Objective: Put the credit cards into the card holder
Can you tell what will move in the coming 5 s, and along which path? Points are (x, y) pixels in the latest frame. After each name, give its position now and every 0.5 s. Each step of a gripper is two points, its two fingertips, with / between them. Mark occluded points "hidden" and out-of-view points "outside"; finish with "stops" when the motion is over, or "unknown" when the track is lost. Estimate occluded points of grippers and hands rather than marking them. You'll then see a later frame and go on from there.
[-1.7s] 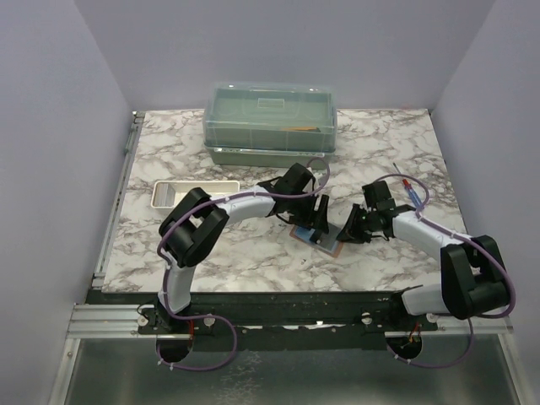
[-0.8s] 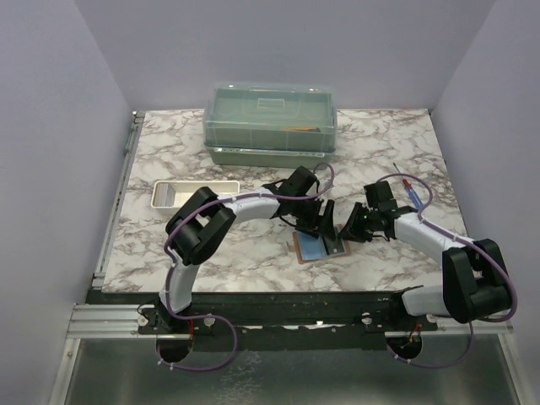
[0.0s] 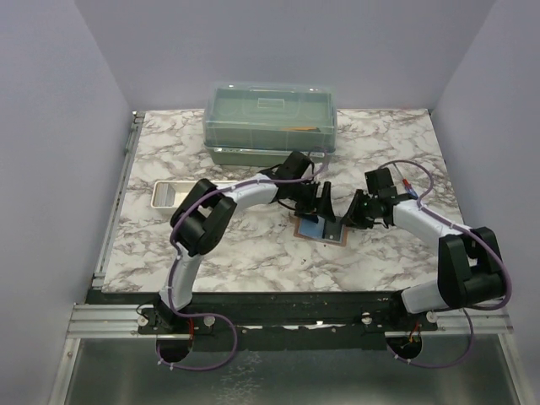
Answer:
robot's left gripper: (319, 220)/(335, 219) (204, 174)/(229, 170) (149, 195)/(176, 191) (149, 199)/(173, 197) (152, 196)/(165, 196) (156, 195)/(162, 195) (151, 199)/(168, 198) (150, 200)/(168, 200) (153, 199)/(163, 199) (149, 199)/(164, 198) (150, 198)/(159, 198)
robot's right gripper: (342, 222)/(346, 224) (335, 215)/(348, 219) (324, 215)/(335, 218) (321, 215)/(331, 218) stops

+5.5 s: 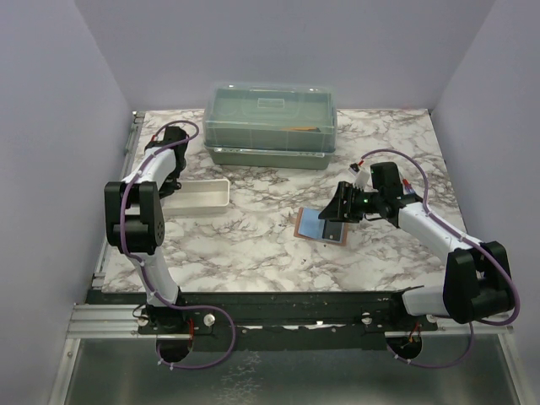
silver credit card: hidden (166, 185) (234, 181) (296, 186) (309, 198) (314, 209) (319, 219) (327, 235) (331, 231) stops
robot's left gripper: (153, 198)/(156, 198) (156, 193)/(156, 193) (243, 164)/(243, 164) (296, 192)/(296, 192) (306, 205)/(306, 205) (308, 209)/(308, 209) (306, 220)/(310, 214) (309, 217)/(317, 214) (300, 222)/(310, 222) (299, 223)/(308, 223) (298, 223)/(312, 224)
robot's right gripper: (320, 216)/(329, 219) (320, 216)/(329, 219) (321, 218)/(330, 221) (321, 216)/(325, 219) (320, 205)/(321, 208) (319, 205)/(319, 205) (325, 215)/(325, 215) (334, 234)/(334, 234) (336, 226)/(336, 226) stops

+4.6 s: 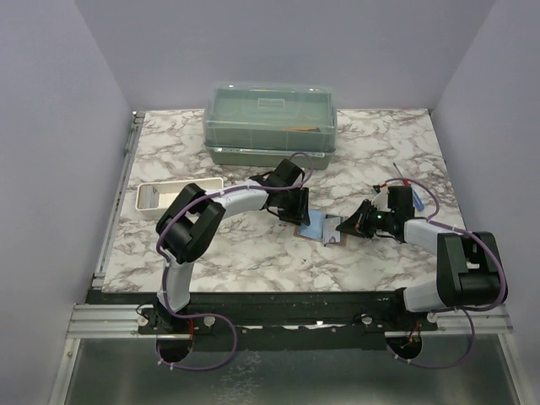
robot's left gripper: (299, 223)/(308, 223) (298, 223)/(314, 225) (291, 218)/(311, 220) (284, 213)/(305, 215) (288, 215)/(297, 217) (289, 215)/(292, 216) (285, 216)/(303, 216) (278, 212)/(298, 212) (285, 216)/(308, 220) (293, 196)/(317, 202) (290, 216)/(311, 222)

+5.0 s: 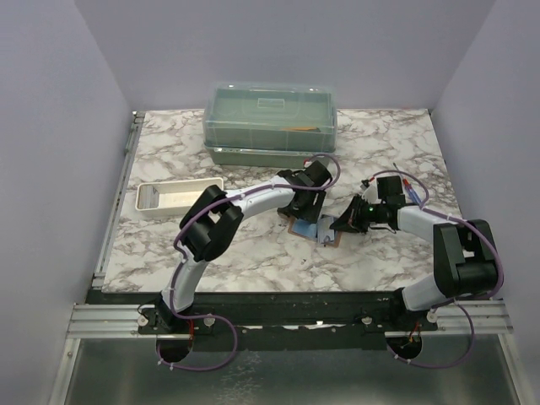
silver credit card: (326, 230) (327, 228) (322, 228) (320, 226) (318, 226) (314, 227) (311, 228) (307, 229) (305, 230) stops
robot's left gripper: (290, 216)/(310, 222) (293, 217)/(304, 221) (293, 217)/(307, 221) (292, 217)/(310, 222) (289, 219)/(298, 221) (291, 221)/(298, 221) (290, 224)/(297, 224) (290, 226)/(295, 226) (288, 231)/(294, 231) (285, 230)/(295, 230) (278, 222)/(291, 221)
robot's right gripper: (332, 227)/(332, 227) (332, 225)/(332, 225) (329, 225)/(329, 225) (326, 222)/(326, 222) (324, 223)/(324, 223) (316, 224)/(318, 225) (317, 229)/(320, 231) (311, 231)/(313, 234) (312, 231)/(317, 235) (308, 227)/(313, 230) (311, 222)/(312, 222)

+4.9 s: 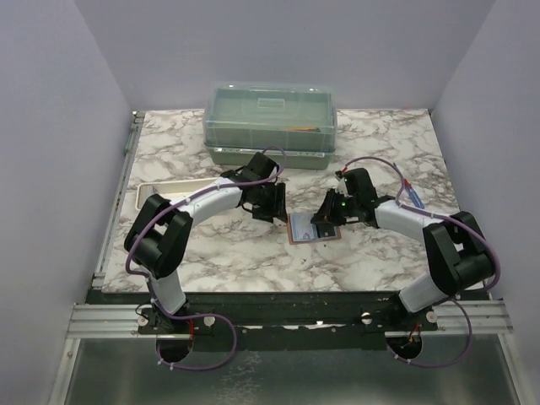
silver credit card: (303, 228) (302, 228) (302, 228) (302, 228) (303, 227) (310, 224) (321, 225) (324, 225) stops
robot's left gripper: (275, 221)/(288, 221) (286, 227)/(300, 224) (291, 228)/(302, 224) (293, 230)/(303, 227) (296, 231)/(304, 229) (304, 224)/(312, 222) (330, 222)/(340, 220) (290, 207)/(307, 204) (167, 196)/(197, 189) (138, 199)/(166, 195) (132, 202)/(155, 200)
robot's right gripper: (312, 222)/(313, 222) (311, 227)/(312, 227) (310, 226)/(310, 226) (310, 226)/(310, 226) (310, 226)/(310, 226) (314, 220)/(317, 221) (354, 207)/(358, 209) (336, 210)/(346, 212) (320, 212)/(332, 214) (307, 224)/(319, 223) (307, 224)/(320, 223)

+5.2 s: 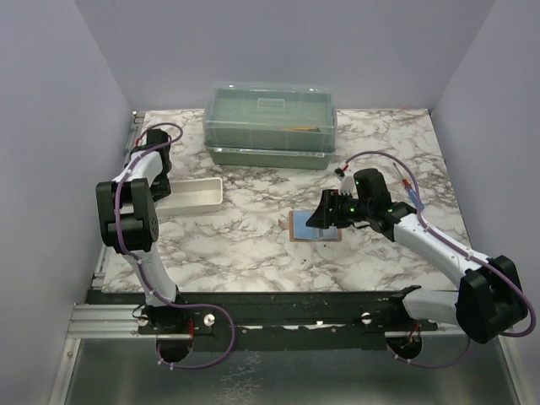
silver credit card: hidden hidden hidden hidden (164, 193) (266, 191) (309, 219) (309, 231) (311, 231) (313, 227) (315, 225)
robot's left gripper: (132, 202)/(154, 200) (131, 200)/(151, 198) (134, 200)/(147, 198) (142, 197)/(145, 196) (164, 189)/(164, 189) (277, 196)/(277, 196) (311, 215)/(311, 215) (308, 230)/(308, 230) (310, 231)/(310, 231) (312, 226)/(312, 226) (312, 224)/(312, 224)
robot's right gripper: (307, 223)/(320, 222) (307, 223)/(320, 222) (306, 223)/(319, 223) (306, 224)/(318, 224) (307, 227)/(320, 227) (322, 223)/(324, 224) (328, 223)/(328, 223) stops

